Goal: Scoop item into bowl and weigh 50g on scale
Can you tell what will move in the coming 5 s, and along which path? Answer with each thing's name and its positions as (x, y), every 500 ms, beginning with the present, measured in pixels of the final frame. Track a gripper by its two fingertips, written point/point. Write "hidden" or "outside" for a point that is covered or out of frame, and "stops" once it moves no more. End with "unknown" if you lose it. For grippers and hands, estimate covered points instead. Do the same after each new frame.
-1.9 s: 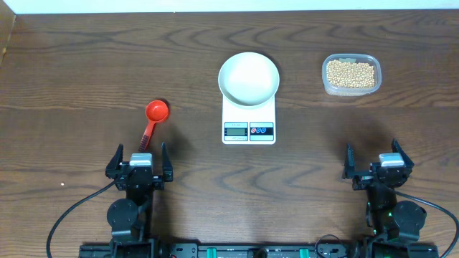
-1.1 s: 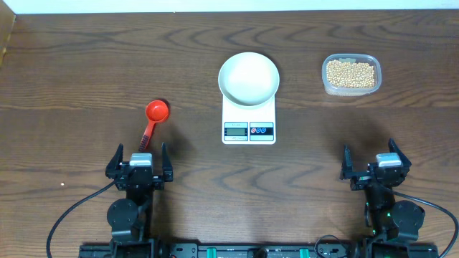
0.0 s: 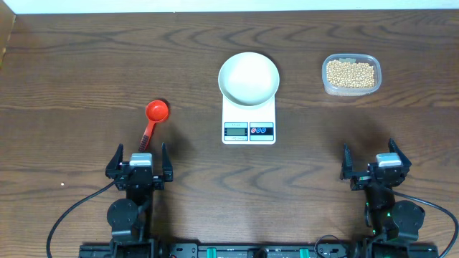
robot's left gripper: (124, 145)/(163, 146) (124, 145)/(163, 146) (124, 145)/(163, 146) (124, 145)/(163, 146) (124, 145)/(163, 146) (124, 145)/(163, 146) (124, 145)/(163, 146) (124, 145)/(163, 146) (131, 143)/(169, 146) (132, 135)/(172, 141) (142, 99)/(180, 110)

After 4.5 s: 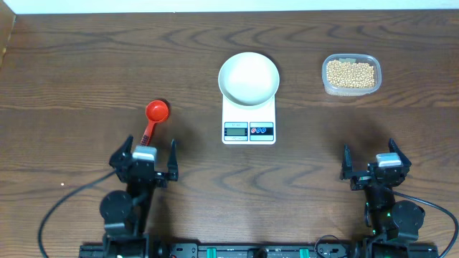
red measuring scoop: (153, 120) (153, 120) (153, 120) (153, 120) (153, 120) (153, 120) (154, 119) (158, 114) (162, 109) (152, 77) (178, 76)
robot's left gripper: (132, 135)/(172, 141) (142, 99)/(180, 110) (142, 83)/(174, 88) (142, 95)/(170, 99) (143, 102)/(160, 106) (145, 100)/(157, 104) (148, 101)/(156, 103) (150, 106)/(156, 107) (152, 106)/(153, 105) (129, 70)/(130, 70) (161, 82)/(162, 81)

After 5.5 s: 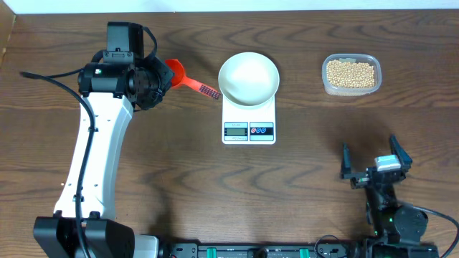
red measuring scoop: (186, 78) (186, 78) (195, 76) (217, 76) (238, 75) (242, 78) (242, 81) (245, 83) (247, 84) (265, 79) (282, 74)
robot's left gripper: (165, 83)/(166, 82) (166, 83)/(166, 82) (172, 82)/(173, 81) (196, 83)/(197, 82) (218, 83)/(218, 82) (220, 86)/(220, 84) (221, 89)/(221, 88) (226, 91)/(227, 90) (224, 95)/(229, 86) (212, 97)/(226, 79) (207, 89)/(223, 84)
robot's right gripper: (343, 143)/(386, 135) (328, 142)/(366, 123) (318, 98)/(338, 74) (316, 81)/(319, 68) (297, 73)/(302, 71) (258, 83)/(264, 82) (256, 83)/(261, 84) (257, 83)/(260, 84) (258, 83)/(258, 83) (270, 79)/(270, 79) (297, 74)/(297, 74)

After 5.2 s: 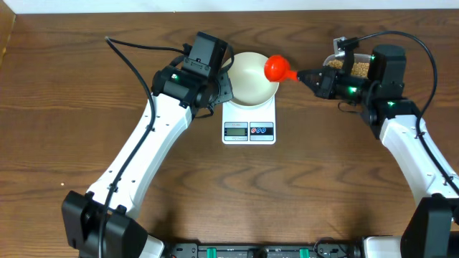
red measuring scoop: (288, 72) (317, 67) (349, 64) (362, 65) (365, 70) (366, 73) (366, 74) stops
robot's left gripper: (211, 91)/(223, 88) (233, 103)/(247, 102) (245, 112)/(255, 112) (258, 132)/(262, 133) (259, 131)/(260, 131) (255, 127)/(256, 127) (254, 128)/(255, 128) (254, 126)/(255, 126) (253, 125)/(254, 125) (253, 122)/(254, 122) (253, 131)/(254, 131)
robot's right gripper: (299, 74)/(299, 74) (328, 69)/(328, 69) (358, 61)/(358, 61) (373, 66)/(373, 66) (373, 71)/(373, 71) (373, 73)/(373, 73) (373, 74)/(373, 74) stops

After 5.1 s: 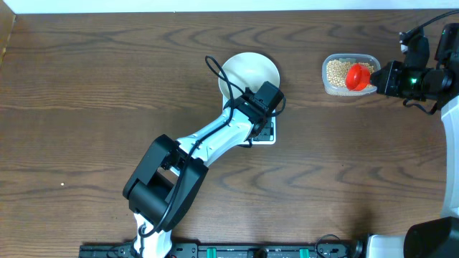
robot's left gripper: (253, 131)/(254, 131) (254, 129)/(255, 129) (253, 128)/(254, 128) (254, 123)/(255, 124) (252, 128)/(253, 128) (253, 128)/(254, 128) (255, 128)/(256, 128) (255, 131)/(256, 131) (255, 128)/(256, 129) (254, 110)/(255, 110) (227, 120)/(229, 120)

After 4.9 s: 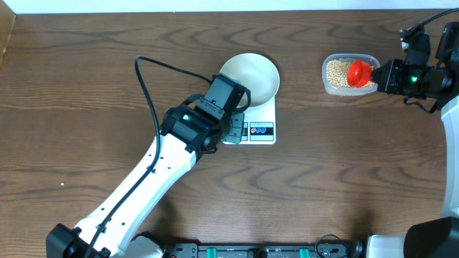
robot's left gripper: (228, 122)/(230, 122) (234, 112)/(235, 113) (240, 114)/(241, 114) (254, 124)/(255, 124) (254, 129)/(256, 129) (255, 129)/(257, 130) (256, 128)/(257, 128) (256, 129)/(257, 129) (252, 127)/(253, 127) (256, 115)/(257, 115) (258, 122)/(260, 123)

